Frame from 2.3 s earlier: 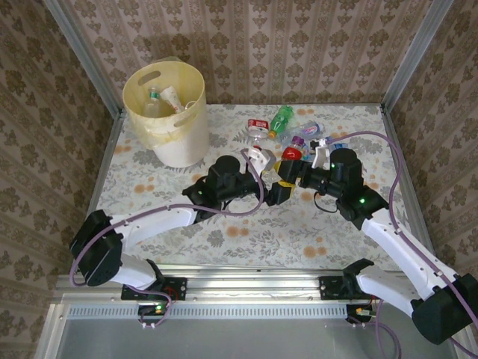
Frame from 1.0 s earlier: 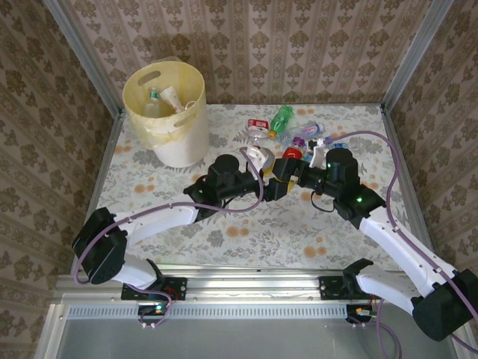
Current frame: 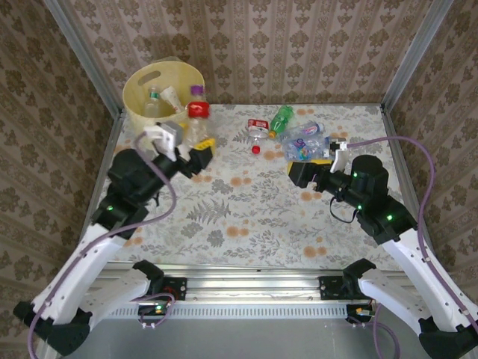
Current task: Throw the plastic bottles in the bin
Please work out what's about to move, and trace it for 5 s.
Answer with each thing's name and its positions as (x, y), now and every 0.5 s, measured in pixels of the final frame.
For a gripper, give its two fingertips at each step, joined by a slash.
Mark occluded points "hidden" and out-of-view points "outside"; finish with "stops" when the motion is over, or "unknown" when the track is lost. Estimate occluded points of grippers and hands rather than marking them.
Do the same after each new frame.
red-label bottle with purple cap: (198, 120) (122, 101) (125, 81) (158, 97) (171, 106) (171, 109) stops
robot's left gripper: (189, 127)/(209, 139) (113, 110)/(145, 118) (115, 92)/(146, 98) (139, 80)/(165, 80) (98, 65)/(136, 70) (113, 87)/(146, 95) (107, 105)/(141, 120) (115, 120)/(148, 133) (116, 128)/(149, 142) (114, 133)/(149, 146) (112, 134)/(148, 146)
robot's right gripper: (290, 162)/(312, 161) (292, 164)/(314, 163) (293, 166)/(316, 165) (292, 167)/(315, 165) (295, 168)/(318, 168) (307, 166)/(329, 175) (321, 168)/(344, 179) (344, 158)/(362, 177) (349, 148)/(363, 168) (348, 146)/(361, 167) (348, 141)/(361, 161)

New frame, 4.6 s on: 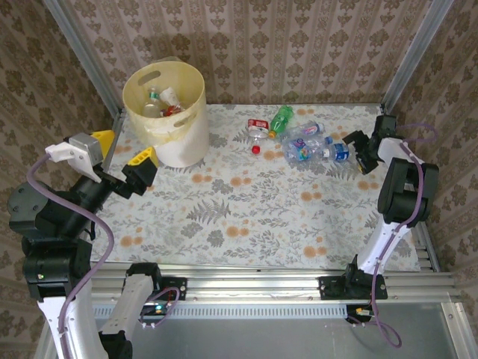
blue-label bottle with white cap: (342, 152) (343, 155) (349, 163) (352, 176) (349, 161) (327, 149) (308, 146) (298, 144) (295, 141) (292, 140) (275, 136)
robot's left gripper: (114, 133)/(149, 146) (113, 134)/(148, 146) (113, 134)/(148, 146) (116, 134)/(149, 145) (143, 138)/(168, 148) (234, 160)/(253, 181) (269, 154)/(285, 168) (282, 159)/(292, 170) (288, 164)/(294, 170) (289, 165)/(293, 169) (275, 163)/(279, 166)
robot's right gripper: (348, 144)/(361, 165) (348, 143)/(360, 163) (348, 155)/(361, 170) (349, 169)/(358, 179) (345, 155)/(355, 164) (320, 136)/(331, 140) (297, 137)/(308, 138) (287, 137)/(297, 136) (285, 134)/(295, 133) (286, 133)/(296, 132) (284, 134)/(303, 131)

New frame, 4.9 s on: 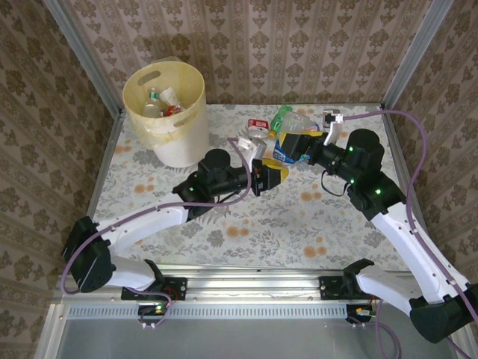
blue-label bottle with white cap: (288, 141) (220, 114) (131, 91) (145, 92) (159, 92) (170, 97) stops
robot's left gripper: (282, 166)/(286, 169) (217, 141)/(224, 144) (136, 120)/(146, 122) (130, 97)/(138, 97) (135, 100)/(162, 97) (107, 88)/(142, 90) (111, 98)/(145, 105) (114, 107)/(147, 116) (112, 116)/(146, 127) (113, 122)/(147, 133) (113, 122)/(148, 134)
robot's right gripper: (282, 134)/(301, 132) (290, 138)/(310, 134) (293, 147)/(314, 142) (295, 152)/(317, 147) (295, 158)/(318, 151) (295, 159)/(319, 156) (307, 157)/(330, 165) (309, 154)/(329, 167) (303, 154)/(321, 170) (301, 151)/(318, 168) (300, 144)/(316, 161)

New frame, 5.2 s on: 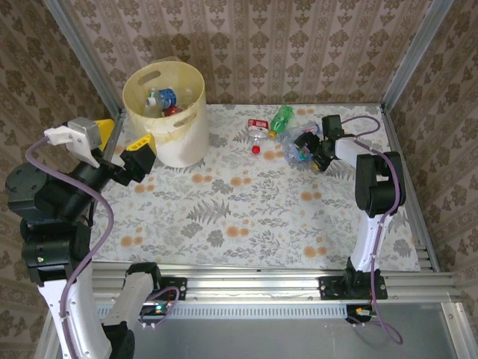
colorful-label bottle with blue cap: (306, 149) (304, 151) (305, 159) (309, 155) (300, 144) (288, 149) (275, 157) (259, 155) (238, 138) (217, 122) (194, 105)
robot's left gripper: (113, 122)/(148, 134) (119, 125)/(152, 135) (132, 127)/(161, 137) (207, 145)/(228, 165) (245, 149)/(258, 170) (254, 150)/(264, 170) (263, 158)/(267, 168) (265, 158)/(267, 165) (262, 157)/(265, 163) (207, 121)/(214, 125) (158, 104)/(167, 107)
robot's right gripper: (300, 146)/(315, 162) (302, 147)/(312, 158) (308, 156)/(313, 160) (316, 156)/(320, 159) (310, 146)/(313, 147) (285, 163)/(288, 161) (276, 168)/(277, 166) (276, 166)/(278, 164) (270, 173)/(283, 160) (274, 180)/(290, 165) (275, 178)/(292, 162)

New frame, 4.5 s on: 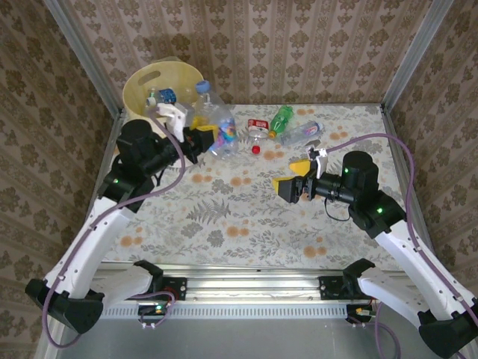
colorful-label bottle with blue cap: (217, 122) (194, 105) (172, 87) (157, 76) (170, 88) (178, 96) stops
robot's left gripper: (208, 121)/(215, 126) (159, 104)/(168, 108) (132, 79)/(143, 82) (141, 69)/(151, 71) (150, 63)/(171, 66) (121, 53)/(158, 57) (107, 65)/(147, 72) (102, 74)/(143, 85) (100, 81)/(141, 93) (104, 92)/(144, 105) (116, 104)/(153, 116)
robot's right gripper: (274, 180)/(290, 165) (275, 178)/(292, 162) (275, 176)/(293, 161) (277, 177)/(295, 161) (279, 179)/(297, 162) (280, 177)/(300, 161) (279, 168)/(301, 161) (291, 155)/(314, 160) (297, 140)/(318, 152) (298, 136)/(317, 150) (296, 131)/(315, 145)

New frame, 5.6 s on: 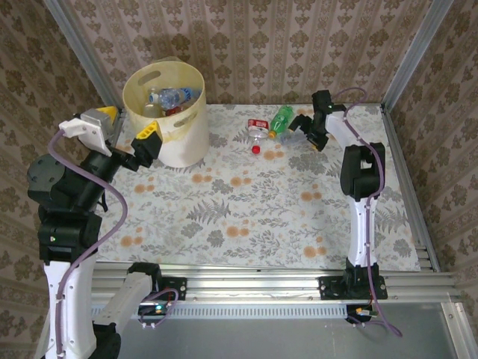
slim clear bottle with white cap: (301, 134) (305, 136) (308, 138) (312, 141) (315, 140) (311, 125) (297, 120) (276, 126) (269, 129) (267, 131) (264, 133)
robot's left gripper: (116, 110)/(153, 121) (115, 112)/(153, 123) (117, 114)/(153, 124) (118, 114)/(154, 126) (153, 115)/(183, 128) (203, 117)/(226, 127) (231, 118)/(250, 128) (253, 118)/(268, 129) (258, 121)/(271, 130) (256, 120)/(269, 128) (255, 120)/(266, 127)
robot's right gripper: (295, 131)/(314, 145) (295, 128)/(314, 141) (296, 132)/(314, 144) (303, 147)/(314, 153) (308, 153)/(318, 159) (301, 140)/(312, 143) (286, 139)/(297, 137) (269, 149)/(279, 144) (262, 154)/(272, 148) (260, 157)/(269, 151) (257, 161)/(265, 154)

